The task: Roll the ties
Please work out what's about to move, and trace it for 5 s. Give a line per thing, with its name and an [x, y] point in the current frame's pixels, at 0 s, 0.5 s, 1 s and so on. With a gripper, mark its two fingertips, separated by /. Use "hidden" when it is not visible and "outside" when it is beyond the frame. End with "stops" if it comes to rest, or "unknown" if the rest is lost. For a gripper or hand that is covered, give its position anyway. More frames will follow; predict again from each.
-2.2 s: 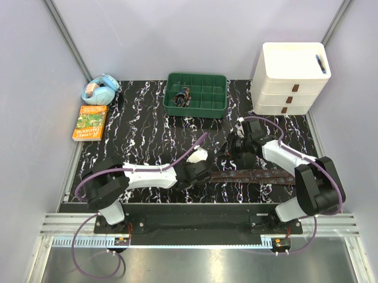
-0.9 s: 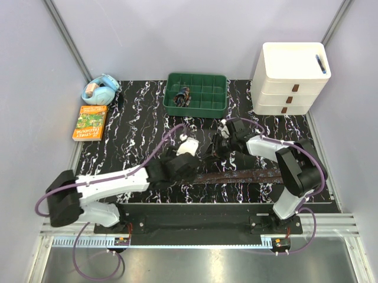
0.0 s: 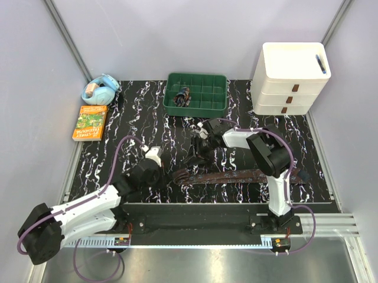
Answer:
robot's left gripper: [171, 179]/[171, 179] [181, 186]/[181, 186] [180, 190]/[180, 190] [180, 186]/[180, 186] [180, 184]/[180, 184] [174, 190]/[174, 190] [168, 188]/[168, 188] [159, 184]/[170, 182] [159, 186]/[169, 183] [161, 184]/[174, 181] [169, 181]/[178, 177]
robot's right gripper: [185, 162]/[190, 165] [181, 163]/[183, 164] [180, 168]/[182, 168] [183, 175]/[184, 175] [183, 176]/[184, 176] [187, 165]/[191, 165] [187, 155]/[189, 156] [179, 170]/[179, 170] [183, 176]/[183, 176] stops

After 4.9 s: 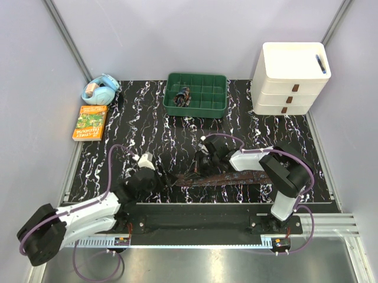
brown patterned tie: [242, 177] [242, 177] [243, 178] [239, 179] [232, 180] stops
robot's left gripper: [167, 181]/[177, 178] [174, 180]/[181, 177] [180, 179]/[182, 178] [178, 177]/[178, 177] [158, 174]/[158, 174] [161, 172]/[161, 172] [172, 172]/[172, 172] [183, 175]/[183, 175] [187, 182]/[187, 182] [185, 182]/[188, 184] [184, 182]/[192, 186]
robot's right gripper: [185, 177]/[185, 177] [186, 179]/[186, 179] [185, 179]/[185, 179] [183, 178]/[185, 178] [188, 172]/[189, 172] [201, 171]/[202, 171] [210, 167]/[211, 167] [218, 164]/[219, 165] [222, 164]/[223, 165] stops

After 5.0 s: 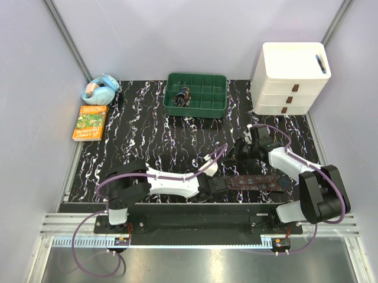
robot's left gripper: [184, 182]/[192, 186] [186, 181]/[195, 185] [186, 178]/[198, 183] [182, 171]/[196, 174] [157, 174]/[170, 172] [161, 178]/[171, 175] [166, 183]/[174, 179] [169, 182]/[176, 179] [173, 182]/[177, 179] [174, 183]/[177, 181] [179, 182]/[179, 181]
robot's right gripper: [222, 161]/[223, 162] [222, 161]/[223, 161] [222, 161]/[223, 161] [221, 161]/[222, 162] [200, 168]/[202, 169] [186, 178]/[187, 179] [185, 180]/[186, 180] stops

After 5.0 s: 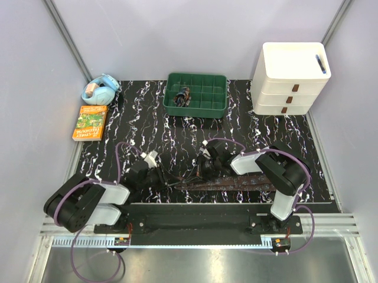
brown patterned tie: [234, 183] [231, 186] [217, 183] [208, 181] stops
robot's left gripper: [178, 182]/[180, 181] [173, 181]/[173, 181] [157, 177]/[157, 177] [152, 169]/[152, 169] [159, 167]/[159, 167] [169, 172]/[169, 172] [171, 175]/[173, 176] [173, 175]/[178, 178] [174, 172]/[184, 179] [175, 170]/[190, 176] [151, 169]/[167, 169]
robot's right gripper: [187, 181]/[187, 181] [187, 181]/[187, 181] [190, 177]/[191, 177] [193, 179]/[194, 179] [201, 175]/[201, 176] [213, 168]/[214, 168] [215, 168]/[216, 169] [216, 168]/[216, 169] [216, 168]/[217, 168] [216, 167]/[216, 168] [201, 169]/[202, 170]

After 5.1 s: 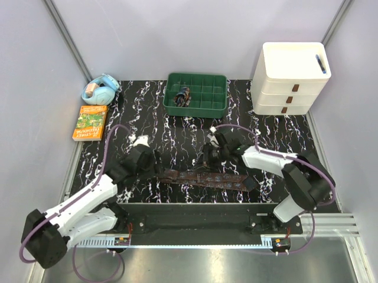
robot's left gripper: [148, 171]/[164, 169] [146, 175]/[159, 170] [151, 175]/[163, 170] [156, 175]/[165, 171] [161, 173]/[165, 172] [159, 173]/[161, 172] [157, 172]/[160, 171] [159, 169]/[162, 169] [166, 168]/[169, 169] [172, 167]/[175, 168] [167, 165]/[169, 166]
robot's right gripper: [193, 169]/[194, 170] [174, 172]/[176, 172] [173, 175]/[174, 175] [173, 176]/[174, 176] [172, 176]/[173, 176] [172, 175]/[173, 176] [188, 166]/[189, 167] [203, 163]/[205, 164] [208, 176]/[210, 177] [207, 178]/[208, 179] [211, 176]/[213, 176]

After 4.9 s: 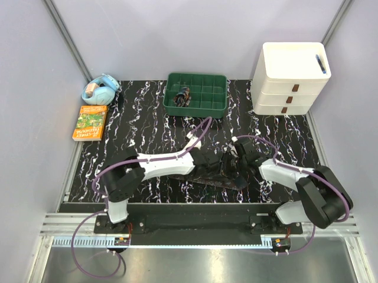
robot's left gripper: [171, 165]/[173, 166] [165, 166]/[167, 167] [172, 169]/[174, 170] [173, 170]/[178, 172] [176, 170]/[186, 174] [176, 169]/[190, 175] [176, 164]/[194, 169] [151, 165]/[168, 163] [151, 171]/[166, 165] [159, 171]/[171, 166] [163, 172]/[174, 168]
robot's right gripper: [211, 176]/[212, 177] [215, 176]/[217, 177] [220, 173]/[221, 174] [221, 173]/[222, 174] [221, 172]/[222, 173] [220, 170]/[222, 171] [219, 169]/[221, 170] [196, 165]/[198, 165] [175, 168]/[176, 168] [176, 171]/[177, 172] [180, 173]/[181, 173]

